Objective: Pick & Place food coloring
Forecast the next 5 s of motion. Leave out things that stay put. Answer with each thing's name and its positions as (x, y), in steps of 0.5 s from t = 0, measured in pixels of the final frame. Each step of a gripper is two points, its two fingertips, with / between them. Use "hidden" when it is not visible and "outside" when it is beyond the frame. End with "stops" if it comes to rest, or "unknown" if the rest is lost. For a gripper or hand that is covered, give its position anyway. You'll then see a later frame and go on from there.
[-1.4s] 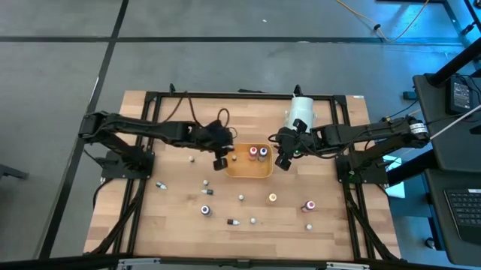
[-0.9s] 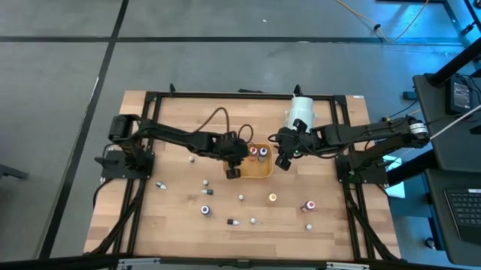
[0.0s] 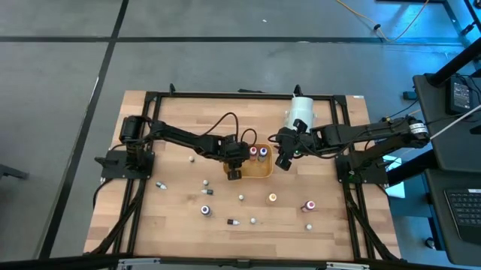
robot's left gripper: (242, 158)/(242, 162) (241, 158)/(242, 163) (228, 152)/(229, 158) (190, 151)/(193, 155) (190, 153)/(194, 156) (188, 153)/(195, 158) (189, 158)/(194, 161) (197, 157)/(199, 158) (224, 147)/(226, 149) (235, 163)/(237, 165) (235, 162)/(236, 165)

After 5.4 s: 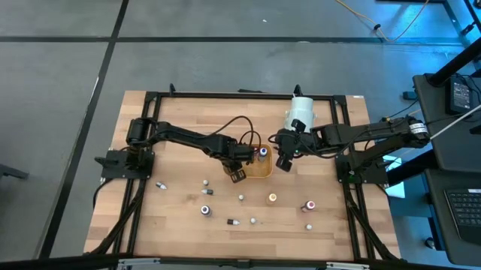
large red food coloring bottle: (308, 206) (308, 206) (308, 206) (308, 206) (308, 206) (308, 206) (304, 200) (294, 184) (266, 163) hidden hidden
robot's left gripper: (235, 162)/(236, 166) (235, 162)/(236, 166) (234, 162)/(236, 166) (239, 160)/(241, 164) (243, 161)/(245, 165) (245, 154)/(247, 159) (244, 155)/(247, 160) (234, 149)/(236, 154) (224, 155)/(226, 160) (224, 158)/(226, 163) (224, 162)/(225, 167)
robot's right gripper: (274, 148)/(277, 141) (291, 172)/(292, 165) (306, 199)/(306, 191) (313, 208)/(313, 200) (317, 212)/(317, 201) (311, 214)/(311, 199) (309, 207)/(309, 200) (297, 186)/(298, 179) (267, 165)/(268, 158) (260, 166)/(261, 160) (260, 166)/(261, 157)

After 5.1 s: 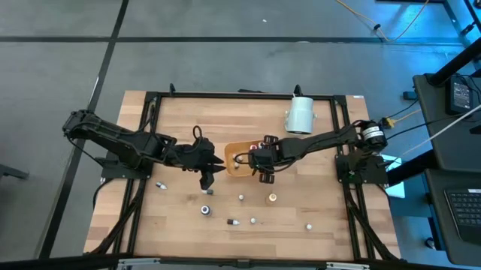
robot's right gripper: (261, 166)/(262, 156) (258, 160)/(259, 150) (268, 172)/(268, 161) (266, 178)/(265, 168) (266, 179)/(264, 169) (263, 174)/(262, 166) (261, 173)/(260, 168) (260, 167)/(260, 166) (262, 173)/(261, 168) (260, 175)/(258, 162) (257, 177)/(254, 166)

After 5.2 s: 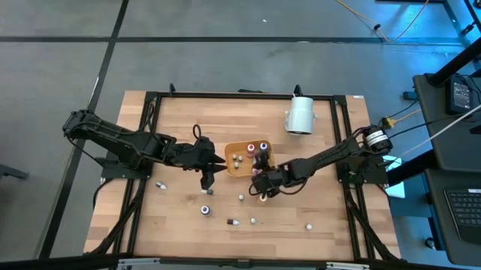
large red food coloring bottle: (256, 164) (257, 163) (258, 161) (262, 160) (265, 163) (268, 165) (266, 166) hidden (262, 160) (264, 156) (265, 155)
large blue food coloring bottle: (263, 149) (263, 145) (264, 142) (266, 146) (268, 149) (273, 151) (272, 156) hidden hidden hidden hidden
robot's right gripper: (257, 176)/(254, 167) (256, 171)/(254, 166) (256, 171)/(254, 166) (255, 175)/(253, 170) (255, 178)/(253, 173) (255, 178)/(254, 176) (253, 178)/(252, 176) (252, 173)/(251, 170) (257, 160)/(257, 157) (260, 149)/(262, 147) (262, 147)/(263, 145)

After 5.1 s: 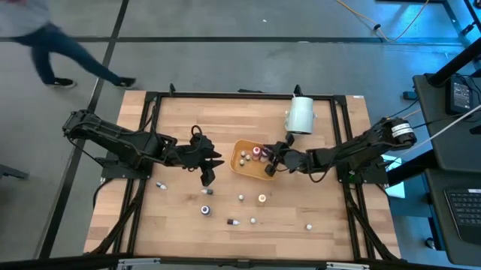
robot's right gripper: (261, 148)/(263, 145) (259, 147)/(261, 145) (257, 176)/(257, 173) (270, 173)/(270, 170) (268, 174)/(267, 163) (264, 173)/(261, 162) (263, 175)/(259, 167) (264, 175)/(260, 168) (263, 173)/(261, 170) (262, 174)/(257, 165) (265, 173)/(258, 166)

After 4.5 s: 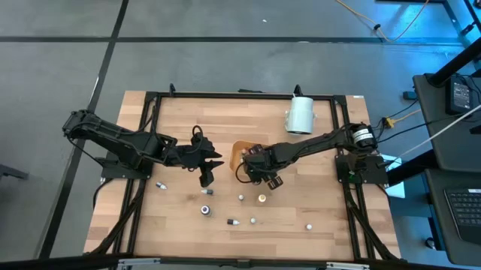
large blue food coloring bottle: hidden hidden hidden hidden hidden hidden hidden hidden (268, 151) (281, 154) (292, 154)
robot's right gripper: (262, 174)/(257, 165) (265, 173)/(258, 166) (263, 170)/(257, 165) (261, 174)/(255, 169) (264, 170)/(259, 166) (263, 170)/(259, 166) (262, 170)/(259, 167) (254, 170)/(251, 165) (261, 156)/(261, 150) (281, 155)/(284, 149) (292, 154)/(296, 150)

